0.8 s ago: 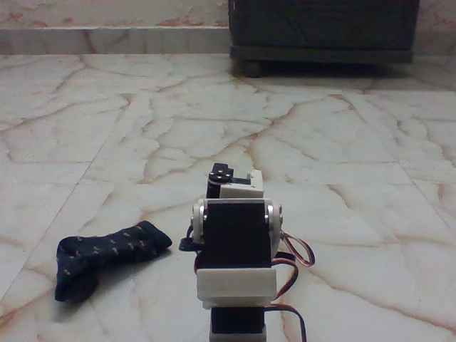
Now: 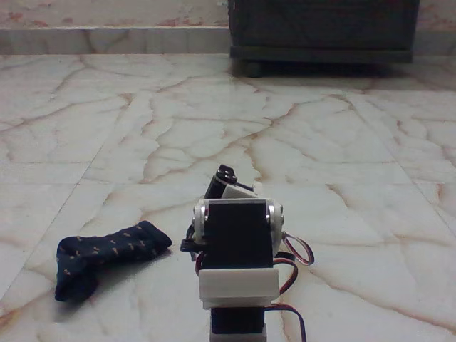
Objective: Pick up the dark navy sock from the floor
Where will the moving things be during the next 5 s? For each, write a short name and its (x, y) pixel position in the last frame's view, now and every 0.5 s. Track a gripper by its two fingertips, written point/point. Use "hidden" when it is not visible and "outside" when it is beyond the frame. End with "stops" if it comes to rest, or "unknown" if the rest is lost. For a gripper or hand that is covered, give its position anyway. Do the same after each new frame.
dark navy patterned sock: (107, 255) (107, 255) (107, 255) (107, 255) (106, 257) (105, 259) (142, 251) (199, 254) (248, 242) (263, 233) (271, 225)
gripper: (240, 185)/(238, 183) (199, 238)/(197, 235) (135, 263)/(133, 260) (96, 285)/(94, 281) (91, 311)/(89, 307) (90, 303)/(90, 303) (135, 248)/(135, 248) (200, 212)/(200, 212) (230, 199)/(230, 199) (248, 175)/(248, 175) (249, 172)/(249, 172)

